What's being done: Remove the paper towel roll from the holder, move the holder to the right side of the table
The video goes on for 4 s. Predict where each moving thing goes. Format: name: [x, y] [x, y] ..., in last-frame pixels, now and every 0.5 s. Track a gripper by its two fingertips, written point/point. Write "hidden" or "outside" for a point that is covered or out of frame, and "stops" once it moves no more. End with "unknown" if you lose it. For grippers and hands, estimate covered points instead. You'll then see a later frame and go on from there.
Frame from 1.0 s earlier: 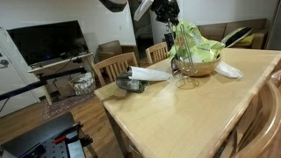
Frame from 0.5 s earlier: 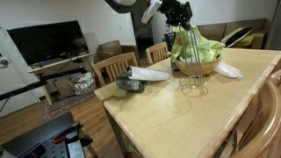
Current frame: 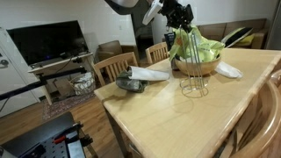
metal wire paper towel holder: [191, 65] [198, 70] [203, 75] [202, 77] [204, 78] stops
gripper: [191, 31]/[190, 32] [196, 36]/[195, 37] [207, 41]/[205, 42] [206, 47]/[205, 47] [210, 47]/[208, 47] [216, 42]/[205, 44] [213, 23]/[198, 28] [196, 18]/[181, 25] [179, 33]/[165, 39]

